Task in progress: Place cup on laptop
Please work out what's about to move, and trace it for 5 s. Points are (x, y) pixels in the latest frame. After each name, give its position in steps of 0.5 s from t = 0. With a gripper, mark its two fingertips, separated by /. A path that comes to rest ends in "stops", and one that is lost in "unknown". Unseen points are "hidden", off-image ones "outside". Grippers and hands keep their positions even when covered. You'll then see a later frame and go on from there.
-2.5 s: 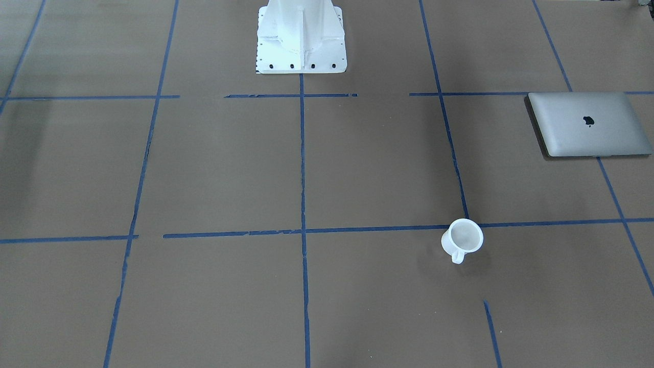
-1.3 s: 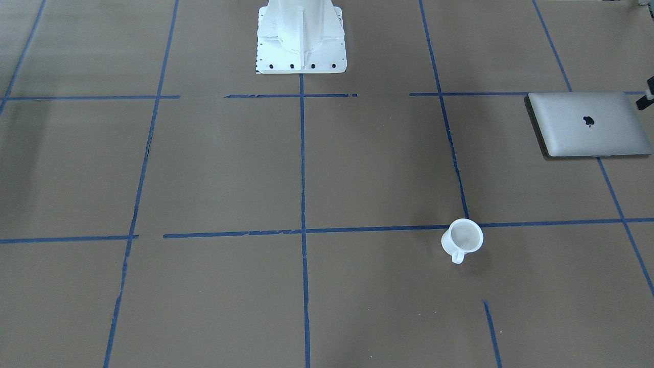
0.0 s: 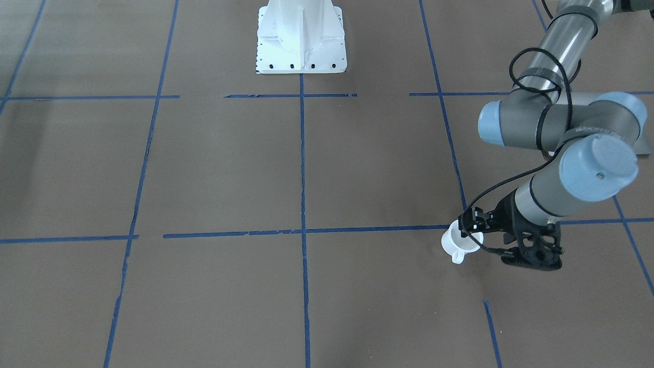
white cup with handle: (462, 239) (462, 239) (479, 224) (499, 208) (538, 172) (594, 122) (602, 120) (602, 117) (597, 115) stops
black robot gripper: (463, 225)/(476, 225) (446, 251)/(462, 251) (468, 241)/(480, 242) (494, 226)/(502, 228) (538, 191)/(544, 193) (595, 140)/(602, 141) (603, 138)/(611, 139) (603, 135)/(610, 136) (597, 132)/(604, 134) (592, 130)/(601, 132) outside

